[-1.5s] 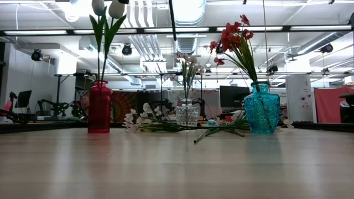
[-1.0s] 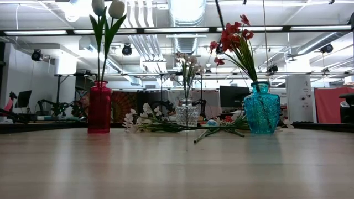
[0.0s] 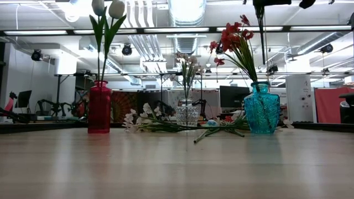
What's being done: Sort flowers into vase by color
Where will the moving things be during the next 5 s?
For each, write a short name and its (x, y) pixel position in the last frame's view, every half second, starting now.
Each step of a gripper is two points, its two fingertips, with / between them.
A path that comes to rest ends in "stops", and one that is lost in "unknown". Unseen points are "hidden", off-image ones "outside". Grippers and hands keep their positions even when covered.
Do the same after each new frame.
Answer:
red flower bunch: (260, 10) (259, 17) (259, 25) (258, 27) (258, 37) (259, 43) (260, 50) (261, 54) stops
robot's left gripper: outside outside outside outside outside outside outside outside outside outside (130, 2)/outside
robot's right gripper: (253, 6)/(254, 7) (257, 22)/(258, 23) (255, 31)/(257, 31) (253, 32)/(256, 33) (245, 27)/(255, 32) (244, 18)/(255, 24) (244, 19)/(256, 26) (257, 30)/(268, 38) (268, 28)/(279, 35) (278, 15)/(289, 25) (313, 6)/(323, 19)

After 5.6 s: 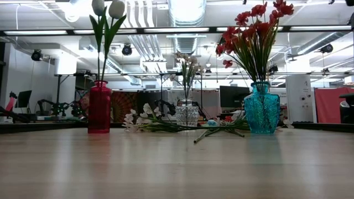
robot's left gripper: outside outside outside outside (69, 9)/(47, 1) (69, 13)/(48, 7) (62, 21)/(43, 16) (67, 14)/(50, 5) outside (143, 22)/(132, 20) (172, 72)/(166, 78)
robot's right gripper: outside outside outside outside outside/(177, 6) (163, 64)/(172, 63) (174, 107)/(179, 100) (179, 79)/(185, 74) (190, 23)/(194, 25) outside outside

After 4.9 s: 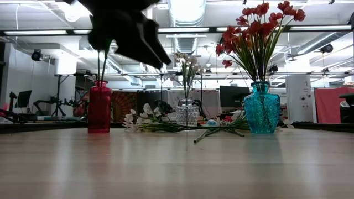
white flower bunch: (166, 122) (166, 122) (166, 122) (166, 122) (160, 122) (155, 116) (154, 86) (152, 54) (149, 19) (154, 7) (157, 11)
robot's left gripper: (168, 62)/(161, 67) (189, 96)/(184, 103) (193, 118)/(190, 126) (196, 126)/(194, 131) (193, 129)/(193, 130) (191, 120)/(191, 120) (192, 81)/(192, 81) (190, 25)/(190, 25) outside outside (170, 10)/(170, 10)

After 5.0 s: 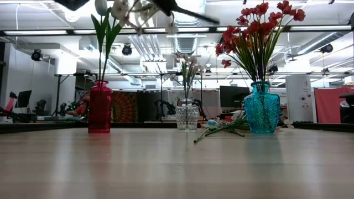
white flower bunch: (157, 11) (155, 10) (148, 14) (146, 14) (160, 7) (167, 6) (171, 6) (170, 6) (169, 14) (177, 28) (180, 34)
robot's left gripper: (170, 10)/(170, 10) (164, 9)/(164, 9) (148, 15)/(148, 15) (148, 14)/(148, 14) outside outside outside outside outside outside outside
robot's right gripper: outside outside outside outside outside outside outside outside (163, 8)/(164, 9) (177, 35)/(178, 35) (180, 33)/(181, 34)

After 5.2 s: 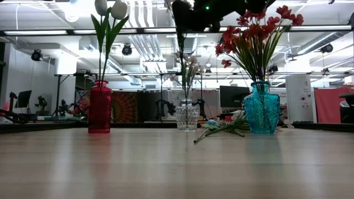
white flower bunch: (180, 33) (180, 38) (179, 47) (179, 49) (179, 50) (178, 64) (175, 72) (176, 72) (174, 72) (171, 73) (169, 73)
robot's right gripper: (179, 32)/(180, 32) (178, 36)/(180, 36) (177, 41)/(179, 42) (177, 44)/(178, 44) (177, 47)/(178, 47) (175, 48)/(181, 48) (177, 45)/(187, 44) (178, 25)/(190, 25) outside (225, 11)/(241, 19) (237, 84)/(255, 83)

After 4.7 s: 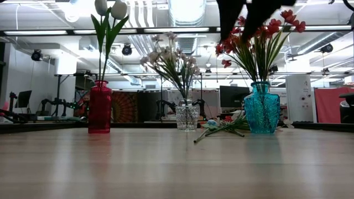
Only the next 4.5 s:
blue tulip: (207, 129) (207, 129) (207, 129) (207, 129) (205, 130) (196, 131) (191, 134) (186, 139) (176, 146) (153, 154)
red flower bunch: (227, 125) (227, 125) (227, 125) (227, 125) (226, 126) (222, 126) (227, 123) (238, 113) (237, 101) (221, 102)
white flower bunch: (246, 123) (246, 123) (246, 123) (246, 123) (243, 123) (235, 122) (235, 116) (243, 110) (245, 102) (243, 104)
robot's right gripper: (226, 38)/(243, 41) (235, 103)/(254, 102) (242, 135)/(261, 137) (234, 130)/(251, 131) (241, 136)/(248, 137) (248, 141)/(248, 141) (263, 117)/(263, 117) (287, 95)/(287, 95) (299, 42)/(299, 42) outside

